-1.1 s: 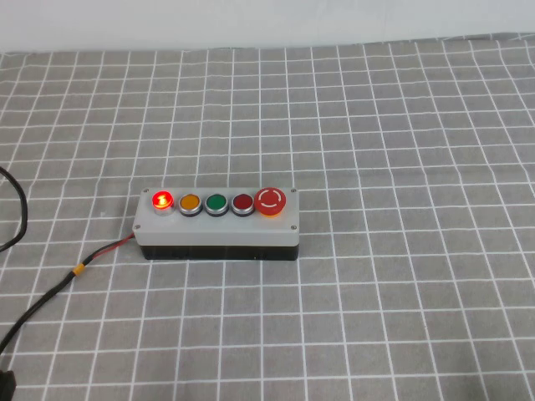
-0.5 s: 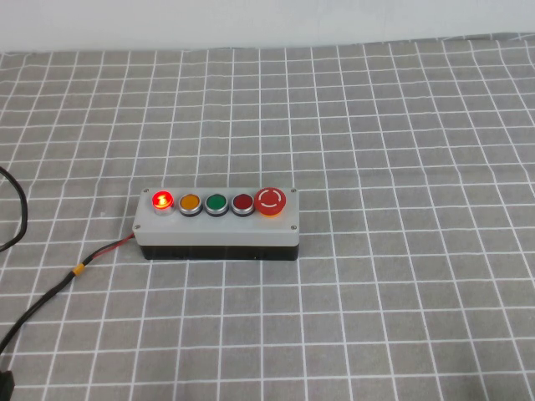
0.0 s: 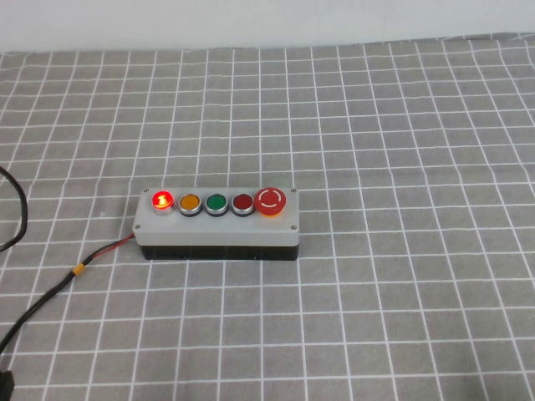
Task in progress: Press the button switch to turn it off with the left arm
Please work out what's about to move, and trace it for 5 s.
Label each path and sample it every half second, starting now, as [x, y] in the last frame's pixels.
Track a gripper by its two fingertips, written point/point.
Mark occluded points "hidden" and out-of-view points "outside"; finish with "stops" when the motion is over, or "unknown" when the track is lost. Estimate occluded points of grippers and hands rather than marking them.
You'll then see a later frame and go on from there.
robot's left gripper: [3, 386]/[3, 386] [9, 349]/[9, 349] [28, 335]/[28, 335] [71, 244]/[71, 244] [153, 193]/[153, 193] [155, 202]/[155, 202] [160, 185]/[160, 185] [161, 191]/[161, 191] [162, 196]/[162, 196] [152, 168]/[152, 168] [96, 140]/[96, 140]

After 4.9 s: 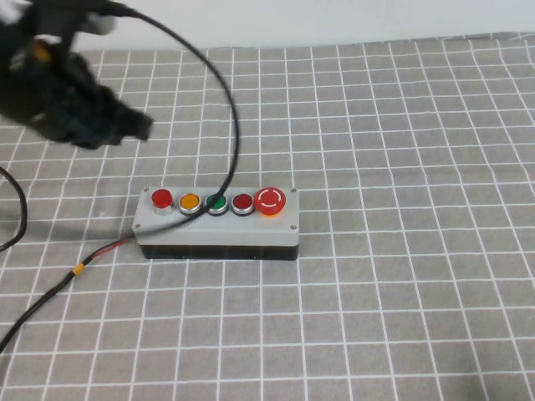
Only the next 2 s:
robot's left gripper: [112, 133]/[112, 133] [38, 251]/[38, 251] [11, 284]/[11, 284] outside [4, 386]/[4, 386]

